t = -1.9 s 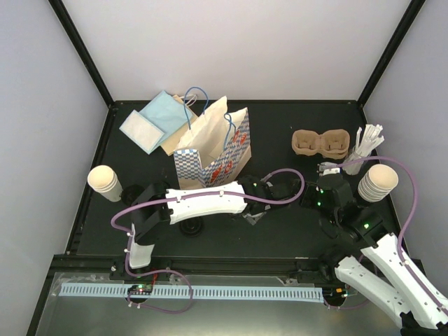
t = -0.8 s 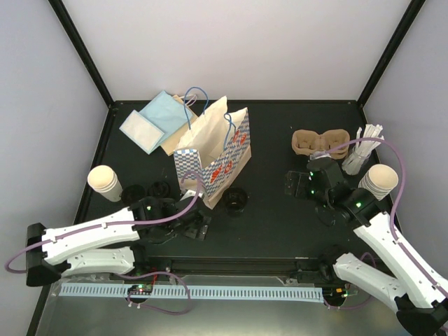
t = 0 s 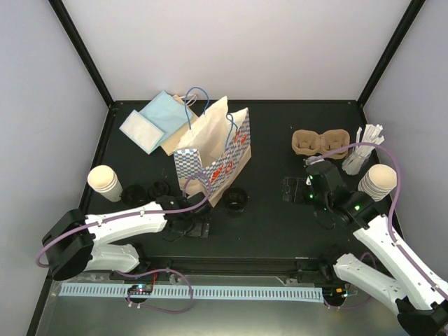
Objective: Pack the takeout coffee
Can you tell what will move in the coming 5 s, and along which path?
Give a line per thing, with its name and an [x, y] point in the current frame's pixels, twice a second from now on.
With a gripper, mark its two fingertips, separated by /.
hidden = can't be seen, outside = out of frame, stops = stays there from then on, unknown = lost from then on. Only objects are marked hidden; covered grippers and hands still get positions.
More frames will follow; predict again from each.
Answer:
black cup lid: hidden hidden hidden hidden hidden hidden [200, 223] [223, 223] hidden hidden hidden
left gripper: [195, 213]/[193, 234] [195, 213]/[193, 234] [194, 213]/[192, 234] [194, 214]/[192, 234] [197, 214]/[194, 234] [201, 214]/[197, 234] [205, 214]/[200, 234] [228, 213]/[221, 236] [237, 208]/[229, 230] [239, 201]/[233, 222] [242, 194]/[237, 215]
right gripper: [285, 179]/[283, 198] [284, 179]/[283, 198] [283, 180]/[282, 199] [282, 179]/[281, 199] [281, 180]/[280, 199] [280, 181]/[279, 200] [279, 181]/[279, 200] [276, 184]/[276, 202] stops

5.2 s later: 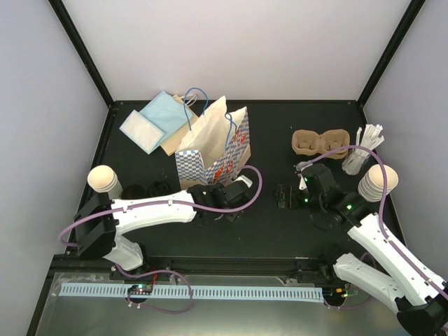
left gripper: [242, 193]/[237, 213] [241, 190]/[239, 210] [243, 188]/[242, 209] [246, 188]/[246, 208] [250, 190]/[250, 209] [256, 194]/[255, 214] [258, 195]/[257, 216] [258, 195]/[258, 216] [260, 194]/[259, 214] stops
right gripper: [276, 186]/[276, 204] [274, 186]/[274, 204] [268, 188]/[268, 205] [260, 186]/[260, 203] [257, 185]/[258, 203] [264, 192]/[264, 210] [267, 199]/[267, 215] stops

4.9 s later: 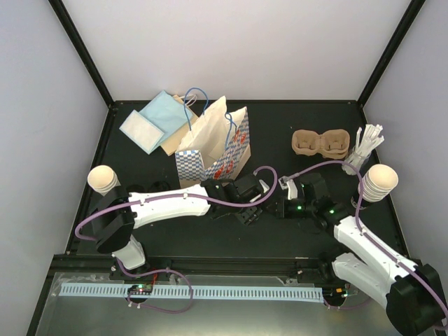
right gripper: [267, 196]/[267, 213] [266, 194]/[266, 211] [265, 192]/[265, 209] [263, 191]/[263, 207] [263, 190]/[263, 207] [266, 190]/[266, 207] [269, 188]/[269, 205] [269, 187]/[269, 204] stops

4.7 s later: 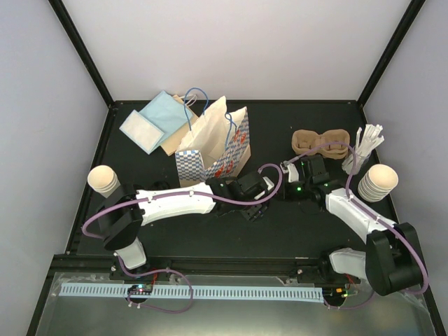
left gripper: [267, 190]/[266, 210] [267, 190]/[266, 210] [266, 189]/[265, 210] [265, 191]/[265, 212] [266, 194]/[265, 214] [266, 196]/[263, 216] [266, 197]/[261, 218] [266, 199]/[260, 219] [269, 198]/[263, 218] [270, 197]/[264, 218] [273, 197]/[268, 217]
right gripper: [270, 183]/[270, 200] [270, 184]/[269, 201] [270, 187]/[269, 203] [270, 190]/[270, 206] [272, 194]/[271, 211] [271, 194]/[271, 210] [270, 193]/[270, 210] [269, 193]/[270, 210] [272, 195]/[272, 211] [275, 194]/[274, 211] [278, 199]/[277, 215]

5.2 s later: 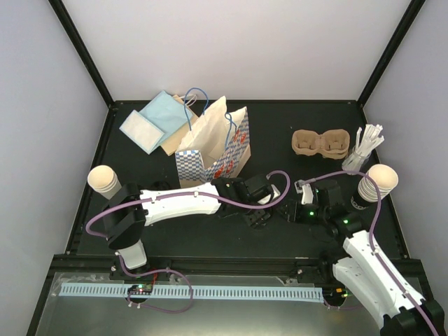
black coffee cup: hidden hidden hidden hidden hidden hidden [221, 223] [214, 219] stops
black cup lid: hidden hidden hidden hidden hidden hidden [220, 238] hidden [201, 225] stops
left gripper: [274, 197]/[270, 216] [274, 197]/[271, 216] [275, 197]/[271, 216] [275, 196]/[272, 216] [271, 193]/[268, 214] [248, 193]/[246, 213] [225, 202]/[227, 221] [209, 211]/[215, 230] stops
right gripper: [279, 201]/[279, 217] [280, 201]/[279, 218] [280, 202]/[279, 218] [287, 192]/[284, 210] [285, 195]/[283, 212] [281, 196]/[280, 213] [268, 203]/[269, 219] [251, 206]/[256, 221] [243, 206]/[253, 220] [239, 211]/[253, 223] [235, 213]/[247, 227]

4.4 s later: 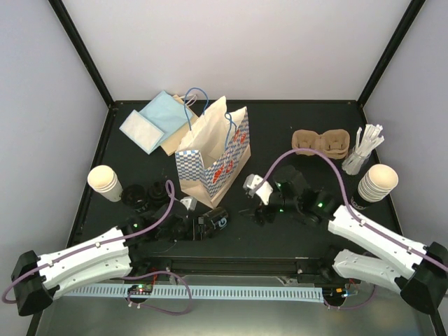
black coffee cup: [214, 221] [213, 220] [213, 218] [213, 217] [215, 214] [231, 220] [250, 227] [263, 231] [269, 232] [274, 230] [278, 225]
left gripper: [209, 213]/[214, 231] [208, 212]/[214, 230] [208, 210]/[214, 228] [208, 209]/[214, 226] [212, 206]/[215, 224] [231, 210]/[235, 228] [257, 215]/[260, 233] [273, 218]/[275, 235] [281, 218]/[283, 236] [286, 216]/[288, 234] [290, 211]/[293, 229]
right gripper: [239, 211]/[254, 223] [236, 213]/[248, 227] [232, 215]/[242, 231] [230, 217]/[237, 234] [230, 216]/[237, 233] [247, 205]/[256, 225] [269, 190]/[281, 215] [289, 176]/[298, 203] [305, 164]/[307, 191] [308, 163]/[309, 190] [308, 163]/[311, 190]

